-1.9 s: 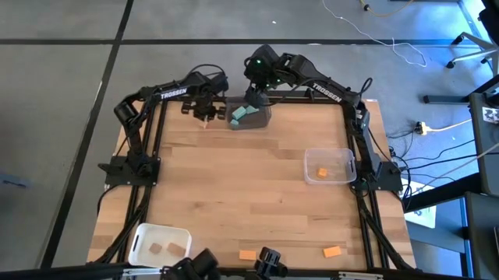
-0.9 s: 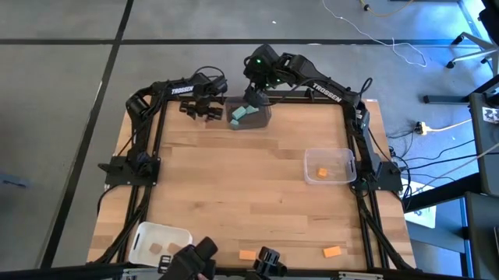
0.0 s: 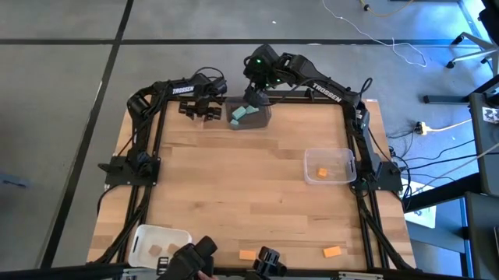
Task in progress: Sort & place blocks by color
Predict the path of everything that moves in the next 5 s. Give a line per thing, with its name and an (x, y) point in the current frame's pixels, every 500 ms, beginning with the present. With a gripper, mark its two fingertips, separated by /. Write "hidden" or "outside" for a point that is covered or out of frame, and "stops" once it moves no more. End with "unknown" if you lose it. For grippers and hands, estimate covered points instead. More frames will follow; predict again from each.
wooden rectangular block: (200, 121) (200, 121) (197, 123) (195, 126) (198, 127) (199, 127) (199, 127) (200, 127) (200, 127) (200, 129) (203, 142)
dark gray container: (249, 113) (249, 113) (249, 113) (249, 113) (249, 113) (249, 113) (247, 120) (244, 128) (242, 133) stops
robot's left gripper: (194, 119)/(204, 120) (195, 116)/(205, 118) (195, 117)/(200, 119) (196, 120)/(198, 121) (201, 124)/(201, 124) (215, 122)/(215, 122) (217, 127)/(217, 127) (205, 132)/(205, 132) (199, 126)/(199, 126) (196, 131)/(196, 131) (202, 142)/(202, 142)

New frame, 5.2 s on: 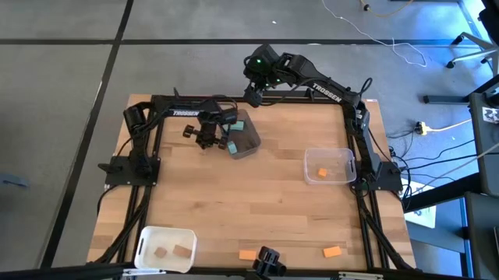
dark gray container: (240, 134) (240, 134) (240, 134) (240, 134) (244, 130) (250, 124) (255, 119) (256, 116) stops
robot's left gripper: (205, 148)/(205, 148) (207, 149)/(207, 149) (214, 146)/(214, 146) (218, 148)/(218, 148) (219, 150)/(219, 150) (234, 153)/(234, 153) (244, 135)/(244, 135) (248, 127)/(248, 127) (218, 142)/(218, 142) (209, 148)/(209, 148) (207, 149)/(211, 150)
robot's right gripper: (245, 91)/(250, 81) (245, 91)/(250, 81) (245, 91)/(250, 81) (241, 86)/(244, 74) (233, 79)/(234, 66) (248, 81)/(249, 66) (260, 82)/(261, 67) stops

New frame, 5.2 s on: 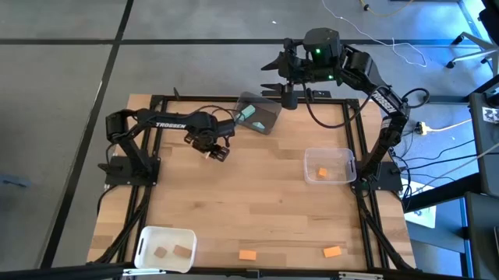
wooden rectangular block: (207, 151) (207, 151) (208, 151) (209, 151) (209, 151) (206, 152) (196, 155) hidden hidden hidden hidden
robot's left gripper: (205, 152)/(213, 155) (204, 147)/(212, 151) (208, 148)/(215, 153) (208, 146)/(215, 152) (208, 146)/(214, 152) (207, 148)/(211, 151) (197, 158)/(200, 162) (174, 195)/(176, 201) (165, 234)/(166, 241) (168, 235)/(170, 242) (171, 232)/(173, 242)
robot's right gripper: (261, 85)/(262, 70) (261, 85)/(262, 70) (261, 85)/(262, 70) (260, 84)/(261, 69) (271, 119)/(265, 106) (271, 119)/(265, 106) (275, 123)/(269, 110) (279, 128)/(272, 116) stops

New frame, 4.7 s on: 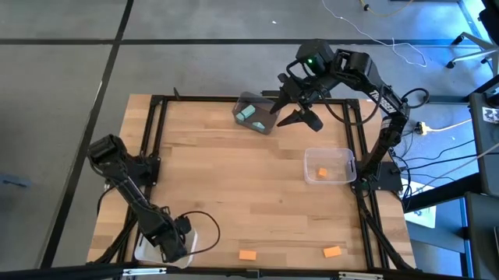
robot's left gripper: (168, 234)/(170, 243) (175, 227)/(178, 236) (174, 192)/(178, 201) (175, 183)/(179, 192) (177, 172)/(182, 180) (172, 160)/(176, 169) (173, 157)/(176, 166) (172, 160)/(174, 170) stops
robot's right gripper: (278, 126)/(271, 114) (277, 126)/(270, 114) (285, 129)/(284, 118) (278, 164)/(277, 151) (265, 196)/(263, 184) (251, 209)/(251, 197) (254, 240)/(252, 227) (240, 249)/(240, 235) (227, 250)/(231, 237) (231, 254)/(234, 241) (239, 262)/(240, 249)

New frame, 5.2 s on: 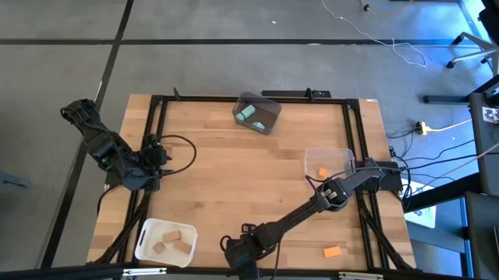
robot's right gripper: (242, 263)/(243, 250) (244, 260)/(245, 247) (243, 254)/(245, 247) (242, 251)/(244, 245) (245, 243)/(248, 236) (248, 232)/(250, 226) (262, 205)/(265, 198) (262, 186)/(266, 179) (290, 172)/(294, 166) (313, 167)/(318, 162) (319, 165)/(323, 161)

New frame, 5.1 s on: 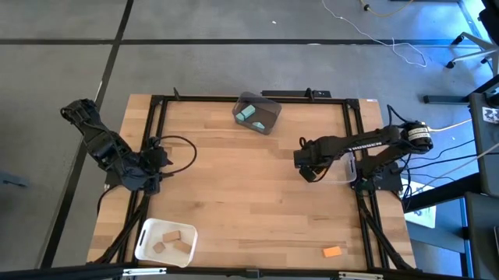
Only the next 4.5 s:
robot's left gripper: (173, 165)/(174, 175) (173, 165)/(174, 175) (173, 165)/(174, 175) (173, 166)/(173, 176) (181, 179)/(178, 190) stops
robot's right gripper: (317, 166)/(322, 162) (315, 171)/(322, 165) (305, 189)/(310, 181) (336, 242)/(336, 232) (333, 250)/(332, 240) (332, 253)/(331, 243) (328, 257)/(326, 248) (328, 263)/(326, 253) stops

